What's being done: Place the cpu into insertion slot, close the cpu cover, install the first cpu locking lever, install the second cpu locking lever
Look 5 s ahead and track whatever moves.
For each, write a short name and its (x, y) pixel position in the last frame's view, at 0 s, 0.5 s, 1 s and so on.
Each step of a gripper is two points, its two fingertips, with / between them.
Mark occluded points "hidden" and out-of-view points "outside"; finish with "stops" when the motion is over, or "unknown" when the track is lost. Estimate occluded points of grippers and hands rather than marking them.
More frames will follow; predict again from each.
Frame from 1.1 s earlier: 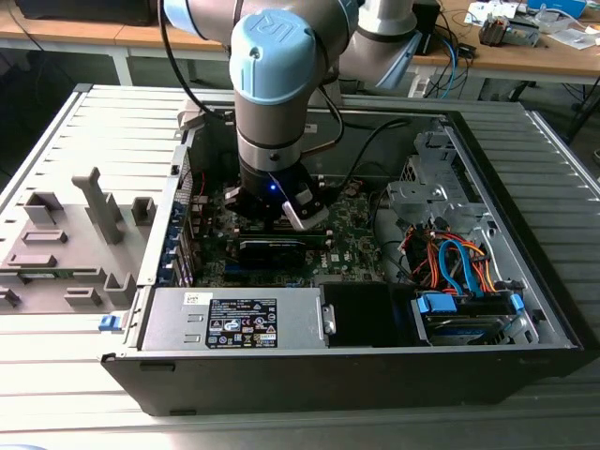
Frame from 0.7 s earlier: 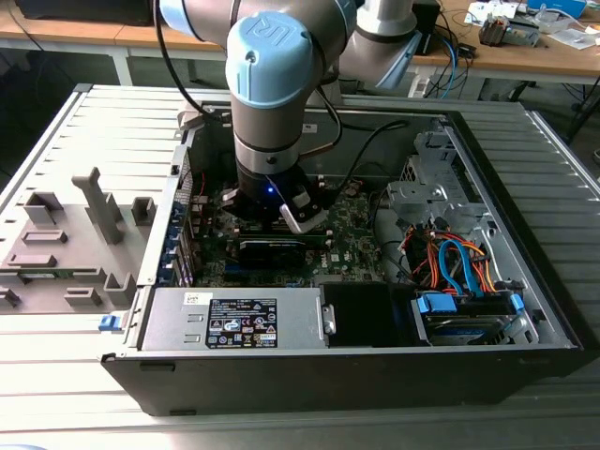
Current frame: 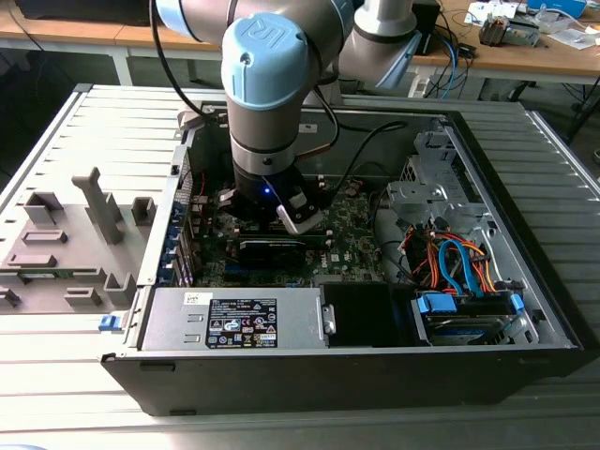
gripper: (264, 228)/(264, 228) (262, 228)/(262, 228) (261, 228)/(261, 228) (261, 227)/(261, 227) (261, 226)/(261, 226) (261, 226)/(261, 226) (261, 226)/(261, 226) (262, 222)/(261, 222) (272, 218)/(271, 218) (282, 209)/(282, 209) (284, 214)/(284, 214)

